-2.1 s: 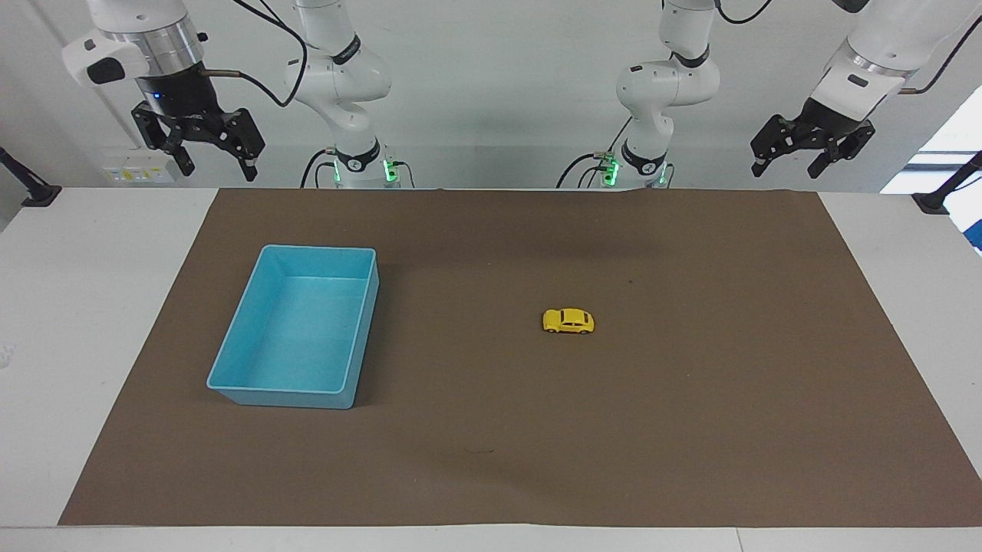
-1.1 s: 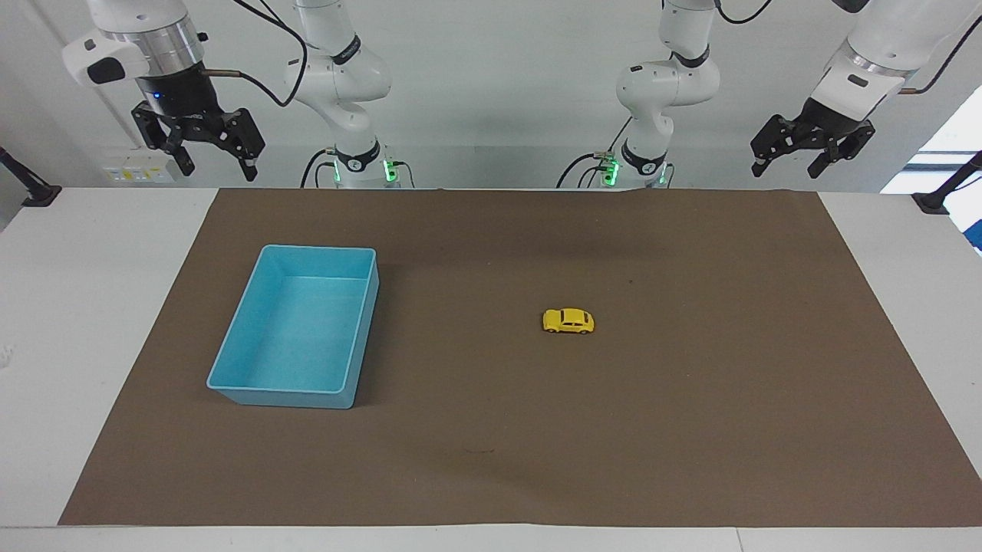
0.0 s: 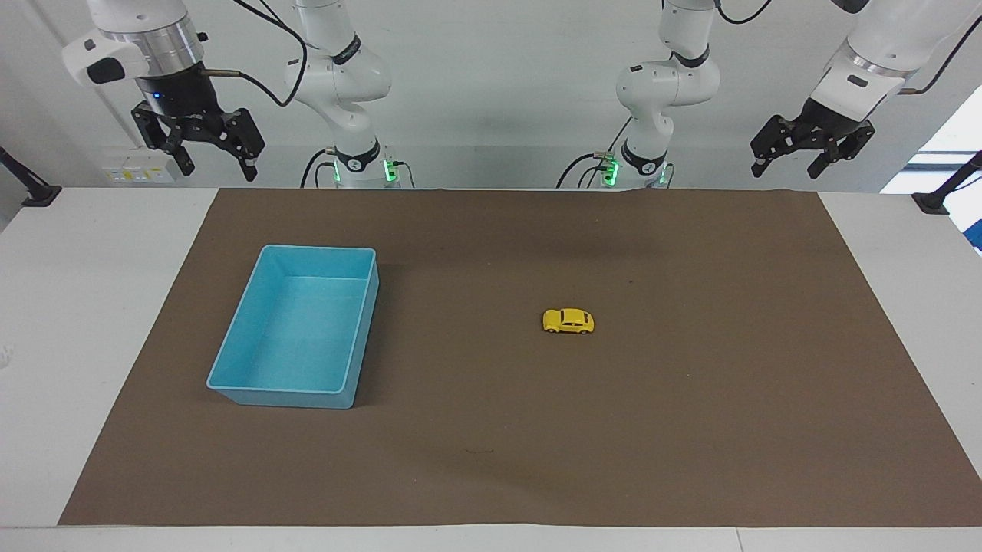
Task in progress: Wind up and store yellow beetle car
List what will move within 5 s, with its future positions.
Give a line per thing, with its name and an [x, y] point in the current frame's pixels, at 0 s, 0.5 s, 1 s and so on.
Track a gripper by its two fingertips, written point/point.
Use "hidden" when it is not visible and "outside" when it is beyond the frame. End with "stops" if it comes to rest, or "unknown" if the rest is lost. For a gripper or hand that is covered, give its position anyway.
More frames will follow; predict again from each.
robot's left gripper: [759, 173]/[811, 173] [757, 177]/[808, 178] [756, 184]/[798, 172] [729, 225]/[746, 195] [699, 261]/[696, 224] [653, 305]/[642, 267] [601, 332]/[591, 295] [572, 332]/[564, 296] [572, 330]/[563, 295] [572, 331]/[564, 304] [571, 328]/[566, 311]

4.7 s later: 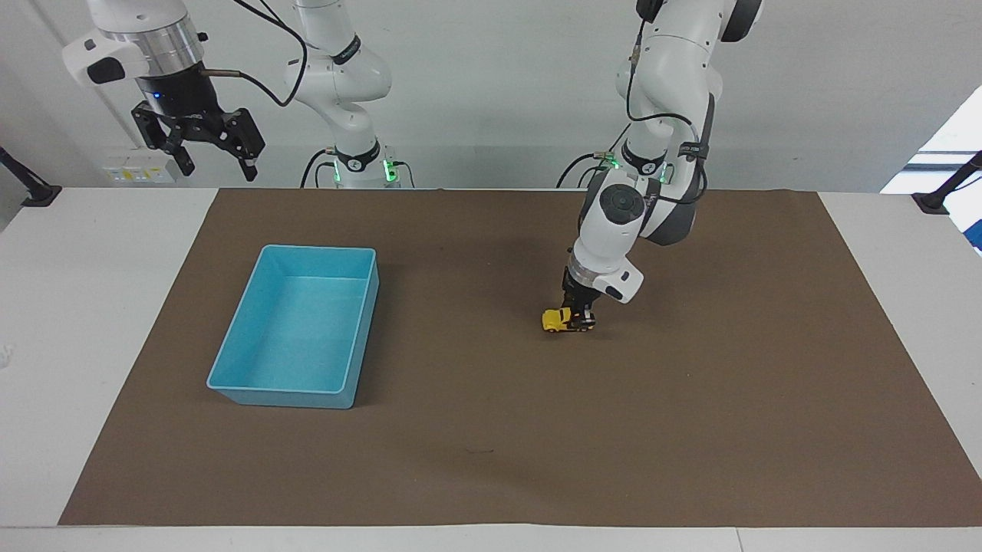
yellow beetle toy car: [566, 320] [569, 321] [588, 325] [616, 330] [636, 331] [646, 333] [644, 334] [566, 339] [444, 350] [395, 354] [387, 353]
robot's left gripper: [571, 328]/[566, 311] [573, 328]/[569, 312] [595, 334]/[590, 317] [622, 338]/[616, 321] [642, 340]/[635, 323] [653, 341]/[646, 323] [659, 344]/[650, 325] [673, 355]/[655, 319] [679, 357]/[662, 321] [683, 353]/[673, 316] [697, 342]/[696, 308]

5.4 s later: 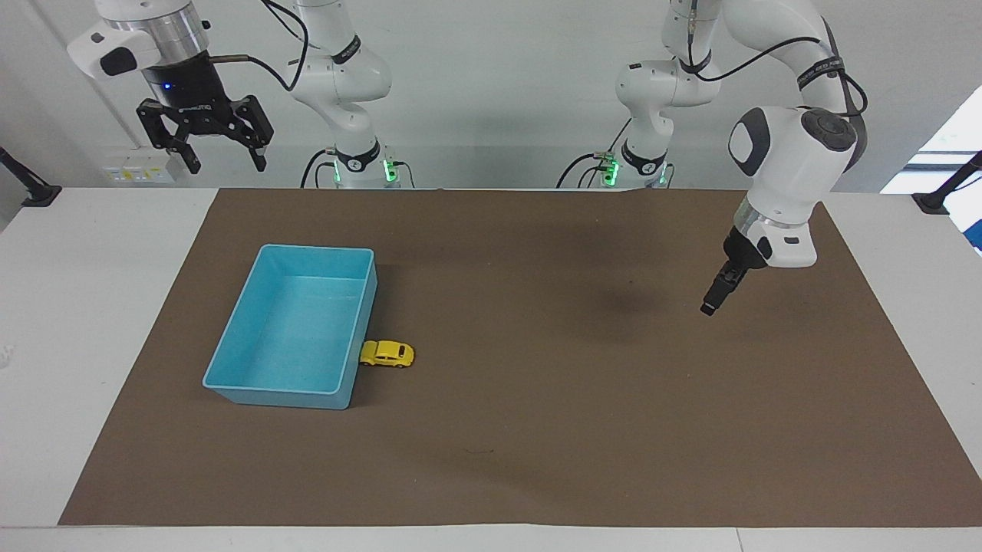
robot's left gripper: [709, 312]/[726, 285] [706, 279]/[744, 267] [711, 237]/[757, 235] [729, 202]/[778, 203] [732, 198]/[782, 200] [734, 196]/[784, 198] [731, 192]/[782, 196] [750, 167]/[803, 171] [751, 173]/[803, 175] stops
robot's right gripper: [198, 169]/[260, 167] [223, 175]/[284, 157] [245, 190]/[296, 161] [272, 218]/[307, 181] [306, 269]/[326, 227] [328, 287]/[343, 244] [342, 309]/[354, 266] [363, 329]/[372, 287] [368, 348]/[376, 306] [380, 365]/[387, 324] [387, 368]/[393, 328]

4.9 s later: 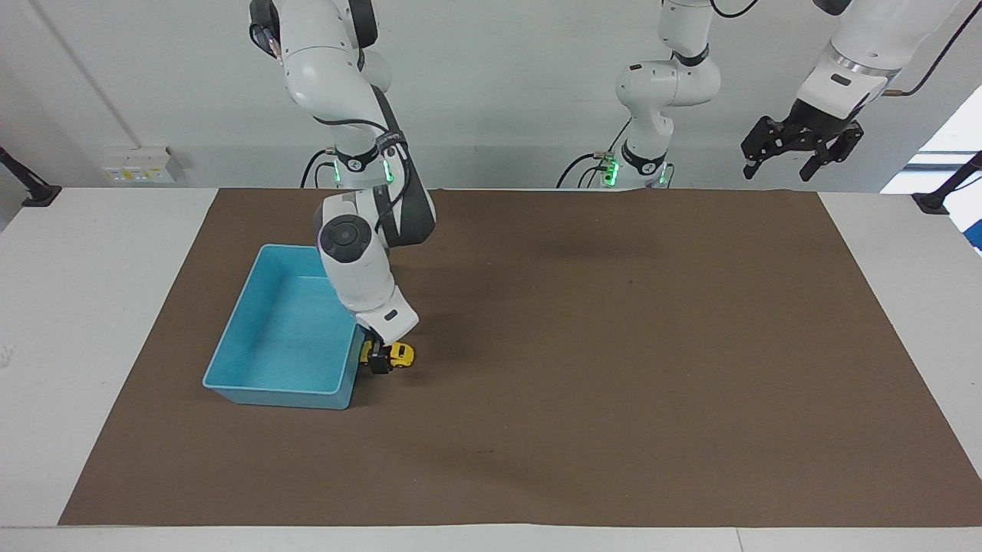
yellow beetle toy car: [387, 353] [387, 353] [387, 352] [389, 352] [395, 352] [403, 339] [377, 319] [333, 300] [314, 295] [303, 297] [304, 308]
robot's right gripper: [387, 368]/[393, 328] [388, 368]/[393, 328] [392, 362]/[395, 340] [394, 360]/[396, 341] [396, 363]/[399, 344] [415, 351]/[418, 332] [389, 323]/[393, 302] [333, 310]/[338, 289] [316, 304]/[321, 285] [304, 307]/[310, 289] [304, 318]/[309, 300]

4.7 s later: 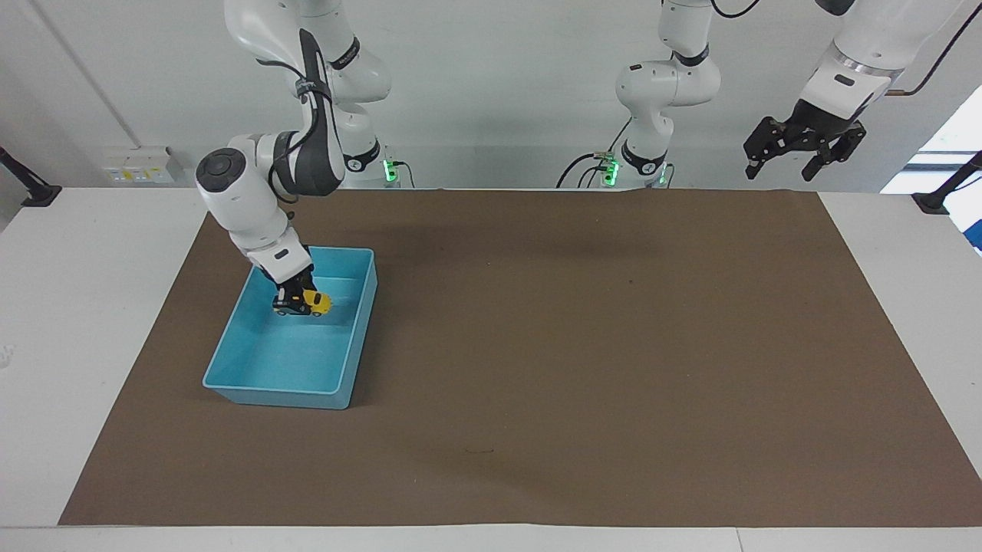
yellow beetle toy car: [304, 302] [304, 313] [305, 319] stops
robot's right gripper: [306, 311]/[311, 294] [306, 322]/[310, 305] [308, 328]/[313, 310] [309, 330]/[314, 313] [307, 334]/[315, 305] [304, 335]/[313, 301] [297, 335]/[307, 300] [296, 328]/[307, 289] [281, 313]/[301, 274] [262, 286]/[292, 248] [242, 270]/[283, 235]

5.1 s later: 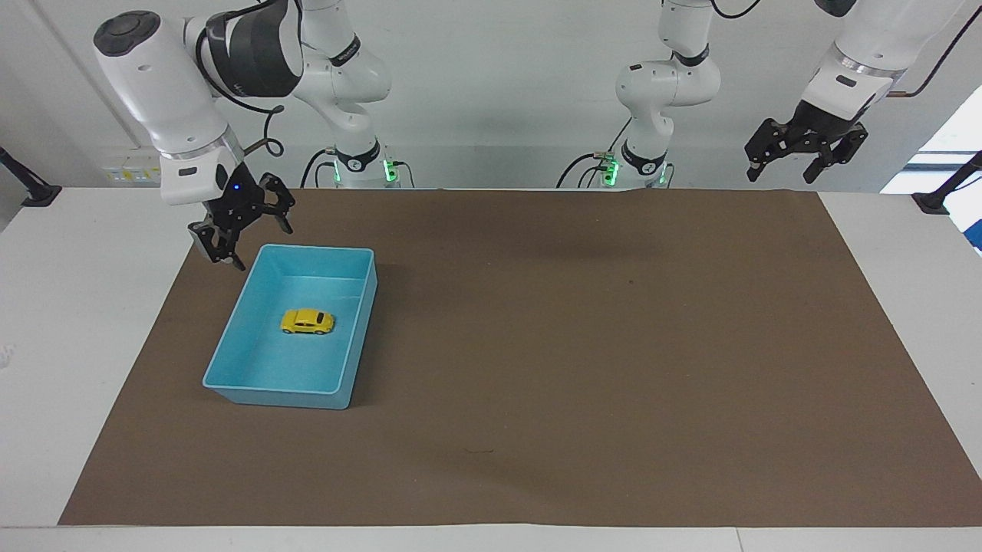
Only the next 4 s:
robot's right gripper: [243, 266]/[286, 233] [239, 252]/[289, 225] [235, 236]/[290, 217] [244, 229]/[299, 221] [241, 203]/[295, 201] stops

